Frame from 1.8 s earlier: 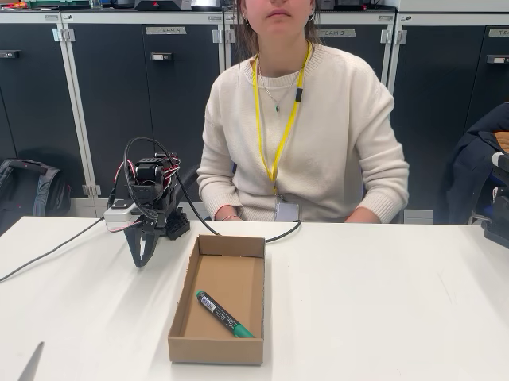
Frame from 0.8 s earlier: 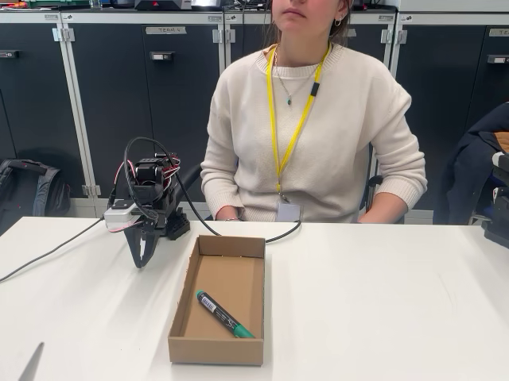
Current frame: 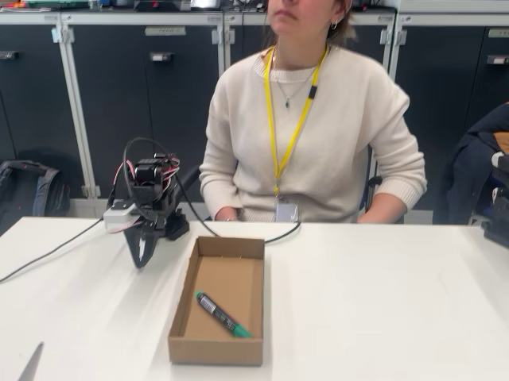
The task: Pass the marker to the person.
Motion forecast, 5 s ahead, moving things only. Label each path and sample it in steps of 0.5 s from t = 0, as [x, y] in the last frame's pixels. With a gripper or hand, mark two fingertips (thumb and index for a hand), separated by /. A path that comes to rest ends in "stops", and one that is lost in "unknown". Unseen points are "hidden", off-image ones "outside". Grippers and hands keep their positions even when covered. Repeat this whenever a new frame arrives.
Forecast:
gripper: [139, 270]/[139, 270] [141, 261]/[141, 261] [178, 259]/[180, 259] [206, 266]/[217, 263] [164, 288]/[176, 284] [172, 298]/[183, 293] [181, 310]/[193, 306] [213, 311]/[222, 306] [231, 303]/[241, 297] [227, 320]/[240, 313] [225, 324]/[236, 318]

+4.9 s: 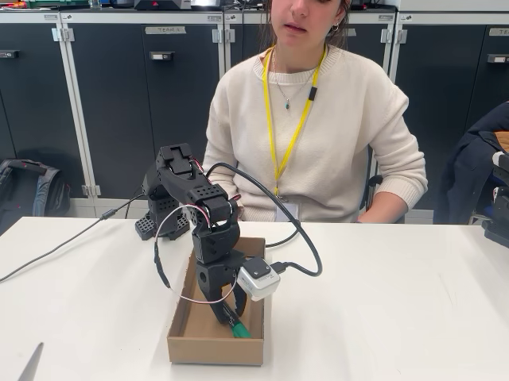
black marker with green cap: [227, 314] [227, 317] [250, 251] [261, 179] [306, 172] [351, 181] [350, 213] [316, 248] [282, 283] [298, 271] [337, 211]
hand on the right: outside outside [347, 223]/[340, 234] [430, 238]/[391, 264] [430, 228]/[387, 251] [428, 232]/[384, 256] [426, 236]/[382, 260] [359, 247]/[333, 269] [291, 258]/[284, 279] [285, 259]/[290, 274] [325, 205]/[321, 218]
gripper: [225, 324]/[239, 317] [223, 323]/[229, 320] [249, 255]/[255, 252] [247, 186]/[254, 184] [317, 182]/[322, 179] [352, 197]/[356, 193] [348, 222]/[352, 217] [342, 229]/[359, 214] [325, 235]/[339, 224] [266, 297]/[287, 291] [308, 261]/[326, 252]

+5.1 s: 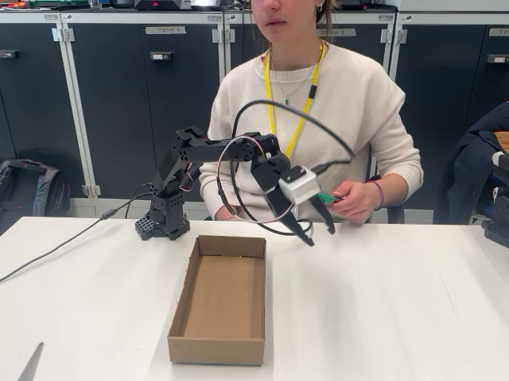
black marker with green cap: [344, 199] [346, 208] [336, 212] [336, 209] [347, 212] [359, 214] [364, 216] [367, 217] stops
hand on the left: outside outside outside outside outside outside outside outside [239, 64]/[216, 44] [220, 24]/[217, 21] [225, 37]/[220, 34]
hand on the right: [333, 194]/[328, 207] [336, 205]/[333, 219] [328, 208]/[322, 224] [331, 205]/[322, 219] [343, 201]/[335, 218] [354, 207]/[348, 219] [360, 210]/[358, 222] [365, 211]/[369, 225] [370, 213]/[377, 227] stops
gripper: [317, 245]/[333, 234] [323, 229]/[339, 217] [318, 234]/[334, 222] [313, 227]/[330, 215] [309, 235]/[326, 224] [309, 236]/[326, 224] [308, 236]/[325, 225] stops

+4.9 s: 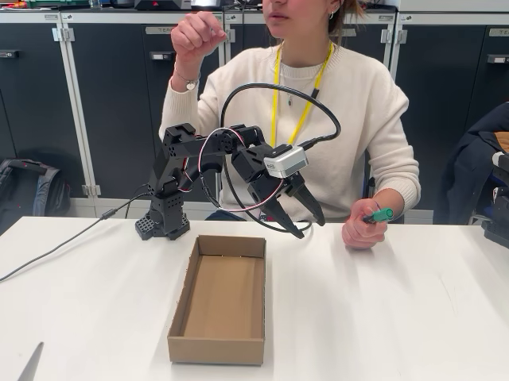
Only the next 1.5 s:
hand on the left: [225, 36]/[220, 33] [224, 43]/[221, 39] [229, 66]/[226, 65] [235, 88]/[231, 89]

